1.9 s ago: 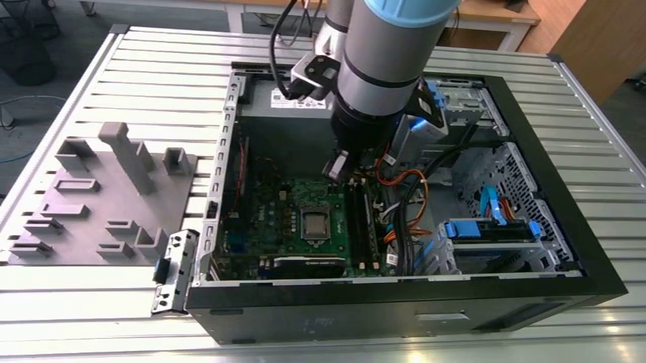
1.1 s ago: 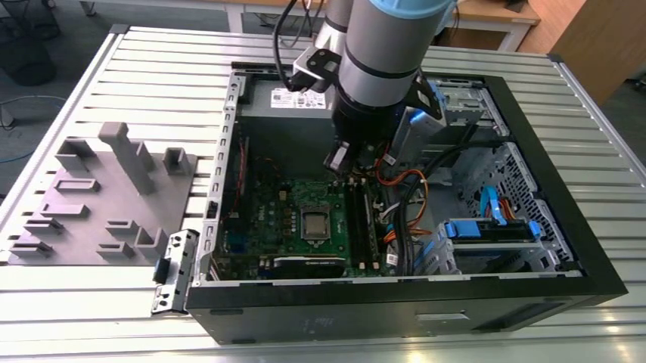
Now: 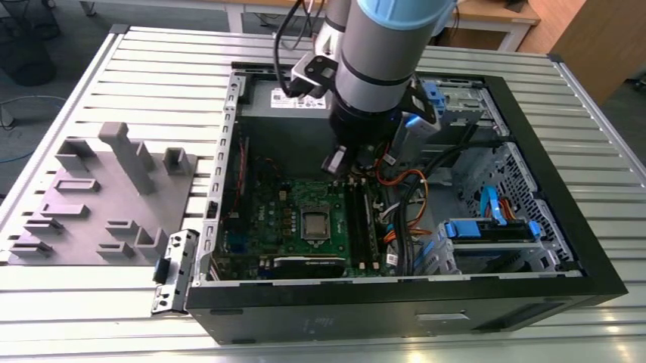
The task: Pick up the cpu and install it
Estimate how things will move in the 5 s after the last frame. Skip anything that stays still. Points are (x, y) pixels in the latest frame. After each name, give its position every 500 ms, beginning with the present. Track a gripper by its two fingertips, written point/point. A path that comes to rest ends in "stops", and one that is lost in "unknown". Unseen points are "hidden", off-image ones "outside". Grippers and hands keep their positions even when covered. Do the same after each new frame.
gripper: (345, 175)/(345, 176) (342, 177)/(341, 177) (339, 180)/(339, 180) (338, 182)/(338, 182) (338, 182)/(337, 183) (338, 186)/(337, 186) (338, 194)/(337, 194) (338, 196)/(338, 197) stops

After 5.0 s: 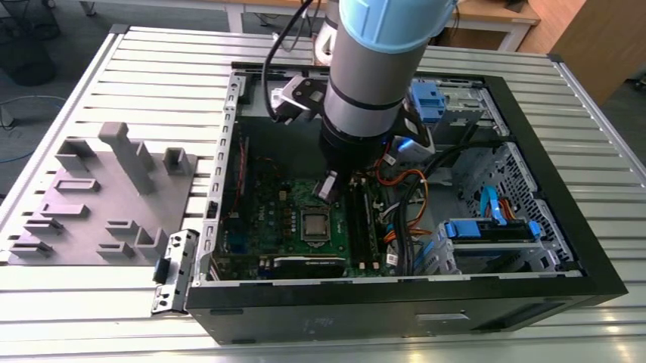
gripper: (338, 200)/(338, 200) (339, 206)/(338, 206) (339, 209)/(339, 210) (338, 213)/(338, 213) (338, 217)/(338, 217) (337, 218)/(337, 219) (336, 220)/(336, 220) (335, 222)/(335, 222) (334, 225)/(334, 225) stops

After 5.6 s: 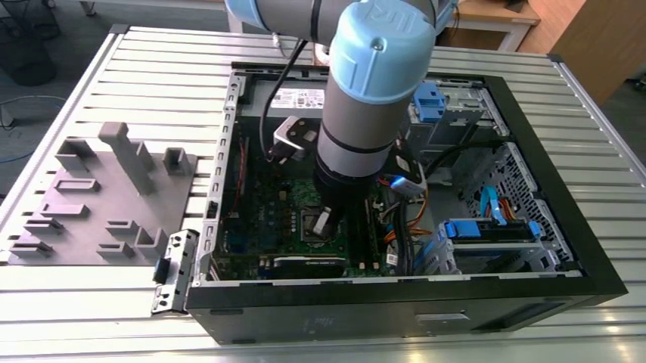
gripper: (334, 232)/(334, 233) (336, 233)/(336, 233) (338, 233)/(337, 234) (338, 234)/(338, 235) (339, 234)/(339, 235) (340, 237)/(340, 237) (342, 238)/(342, 238) stops

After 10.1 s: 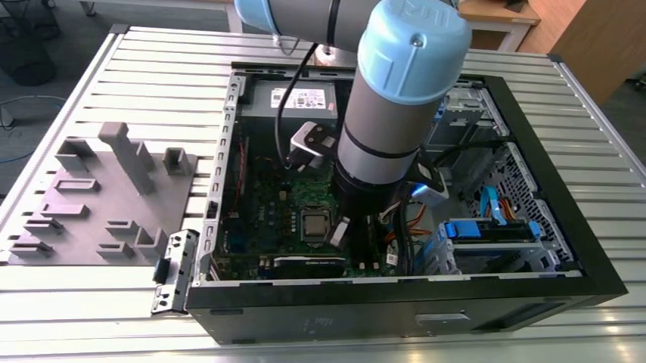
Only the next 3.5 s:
gripper: (348, 244)/(348, 245) (348, 243)/(348, 244) (348, 243)/(347, 243) (341, 240)/(341, 240) (334, 235)/(334, 235) (329, 231)/(329, 231) (327, 227)/(327, 227) (327, 223)/(327, 224)

